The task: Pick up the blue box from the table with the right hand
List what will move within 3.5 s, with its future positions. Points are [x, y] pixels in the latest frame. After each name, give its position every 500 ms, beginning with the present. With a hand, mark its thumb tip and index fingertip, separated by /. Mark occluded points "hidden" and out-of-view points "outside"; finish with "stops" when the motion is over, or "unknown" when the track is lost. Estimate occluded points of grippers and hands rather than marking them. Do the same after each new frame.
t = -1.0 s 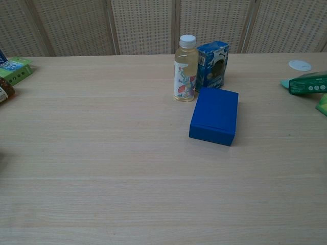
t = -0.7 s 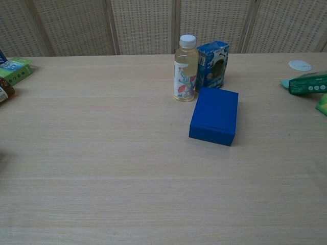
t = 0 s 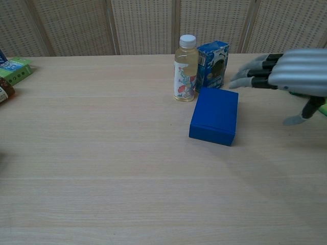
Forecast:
plain blue box: [215, 116] [215, 116] [212, 114] [211, 113] [214, 112] [219, 108] [228, 92] [239, 56]
silver five-fingered robot hand: [284, 122]/[229, 86] [250, 127]/[197, 106] [230, 127]/[178, 114] [225, 128]/[178, 120] [226, 129]/[183, 119] [230, 127]/[191, 113] [243, 111]/[198, 95] [258, 75]/[204, 53]

